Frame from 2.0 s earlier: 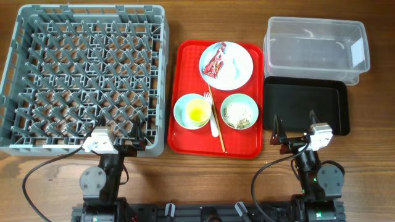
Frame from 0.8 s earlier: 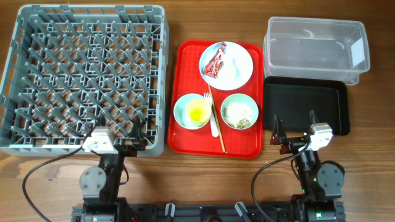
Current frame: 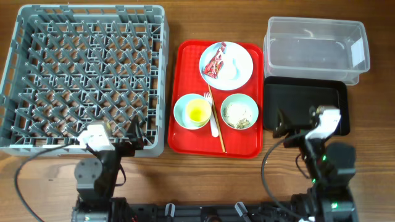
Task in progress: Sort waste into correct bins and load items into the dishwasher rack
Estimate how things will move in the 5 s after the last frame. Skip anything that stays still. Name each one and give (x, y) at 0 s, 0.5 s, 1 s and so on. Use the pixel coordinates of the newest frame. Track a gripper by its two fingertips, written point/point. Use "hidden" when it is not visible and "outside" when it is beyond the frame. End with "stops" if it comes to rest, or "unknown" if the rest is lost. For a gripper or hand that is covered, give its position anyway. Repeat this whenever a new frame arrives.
crumpled white napkin: (228, 67) (228, 67) (228, 67) (228, 67) hidden hidden (298, 52) stops
red wrapper: (215, 61) (215, 61) (215, 61) (215, 61) (215, 61) (215, 61) (215, 61) (215, 61) (217, 64) (247, 61) (288, 51)
robot's left gripper: (104, 119)/(135, 116) (103, 111)/(135, 105) (104, 111)/(136, 105) (104, 111)/(136, 105) (105, 113)/(136, 107) stops
robot's right gripper: (278, 107)/(310, 107) (267, 78)/(297, 78) (247, 54)/(279, 49) (220, 64)/(246, 60) (227, 71)/(235, 71) (260, 45)/(264, 45) (244, 27)/(268, 33) (207, 51)/(229, 56) (217, 67)/(224, 69) (251, 44)/(252, 44) (277, 40)/(306, 52)

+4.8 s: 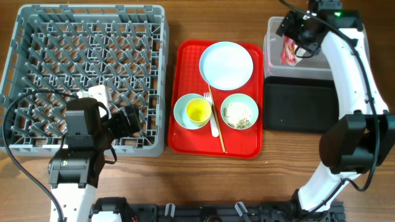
light green bowl: (239, 112) (239, 112) (239, 112) (239, 112) (239, 113) (249, 106) (272, 90) (280, 87) (284, 87) (288, 87) (285, 100)
rice and food scraps: (238, 115) (238, 115) (238, 115) (239, 116) (239, 116) (249, 110) (276, 94) (284, 95) (287, 99) (291, 104) (291, 105)
robot's right gripper: (280, 29)/(305, 42) (266, 66)/(297, 74) (214, 103)/(239, 101) (218, 107)/(229, 108) (219, 111)/(225, 112) (225, 111)/(225, 111) (261, 77)/(262, 77) (274, 86)/(274, 86) (297, 76)/(297, 76) (296, 77)/(296, 77) (287, 89)/(287, 89)

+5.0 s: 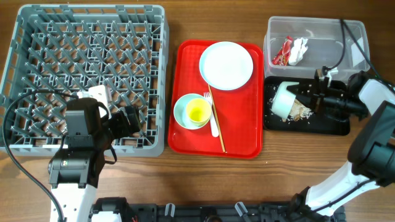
light green bowl: (285, 100) (268, 80) (223, 70) (220, 74) stops
yellow cup: (198, 112) (198, 112) (198, 112) (198, 112) (198, 112) (197, 111) (197, 87) (188, 83) (177, 88) (173, 93) (173, 92)
robot's left gripper: (105, 115)/(136, 109) (105, 115)/(137, 109) (107, 116)/(138, 109) (107, 116)/(138, 109) (107, 116)/(138, 109) (107, 116)/(138, 109) (121, 107)/(149, 104) (154, 85)/(173, 99) (163, 83)/(177, 107) (165, 86)/(176, 106) (167, 90)/(174, 103)
robot's right gripper: (287, 89)/(287, 89) (256, 80)/(256, 80) (215, 61)/(215, 61) (205, 87)/(211, 85) (203, 83)/(219, 77) (205, 111)/(209, 110) (213, 83)/(213, 83) (191, 82)/(191, 82) (185, 90)/(185, 90) (182, 94)/(182, 94) (181, 94)/(182, 94)

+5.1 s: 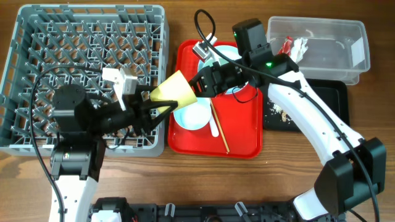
yellow cup: (173, 92) (137, 92) (111, 94) (108, 99) (111, 100) (110, 99) stops
light blue bowl: (192, 112) (192, 112) (192, 112) (192, 112) hidden hidden hidden (188, 88) (144, 53) (122, 49) (114, 58)
robot's left gripper: (166, 90)/(174, 102) (128, 99)/(140, 98) (88, 105)/(101, 99) (96, 101)/(108, 95) (93, 89)/(120, 77) (187, 90)/(214, 99) (204, 121)/(210, 123) (212, 106)/(212, 106) (154, 43)/(154, 43) (132, 43)/(132, 43) (112, 54)/(114, 52)
robot's right gripper: (181, 93)/(182, 94) (222, 84)/(227, 87) (265, 89)/(274, 91) (267, 89)/(276, 91) (262, 88)/(285, 91) (301, 78)/(328, 95) (299, 79)/(327, 96) stops

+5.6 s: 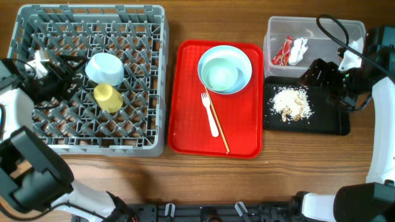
light green bowl: (220, 74) (220, 74) (220, 74) (220, 74) (219, 74) (213, 77) hidden (162, 34) (136, 30) (137, 33) (127, 43)
light blue plate: (225, 70) (225, 70) (225, 70) (225, 70) (224, 70) (217, 74) stops
robot's left gripper: (83, 79)/(88, 60) (128, 54)/(151, 48) (189, 32)/(221, 36) (223, 63)/(249, 72) (225, 82)/(234, 86) (227, 87)/(228, 87) (229, 74)/(229, 74) (175, 28)/(175, 28) (137, 23)/(137, 23) (138, 26)/(138, 26) (109, 40)/(111, 25)

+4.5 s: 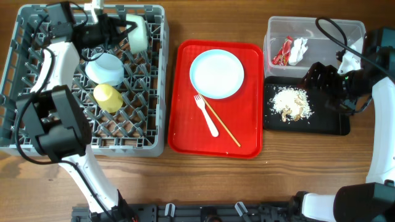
light green bowl: (137, 33) (127, 44) (122, 45) stops
robot's left gripper: (136, 26)/(136, 26) (107, 41)/(109, 24) (86, 30)/(94, 13) (163, 66)/(190, 59) (183, 109)/(212, 101) (180, 116)/(207, 109) (181, 113)/(208, 107) (181, 115)/(207, 110) (187, 107)/(204, 103) (189, 105)/(204, 100) (192, 105)/(203, 102)

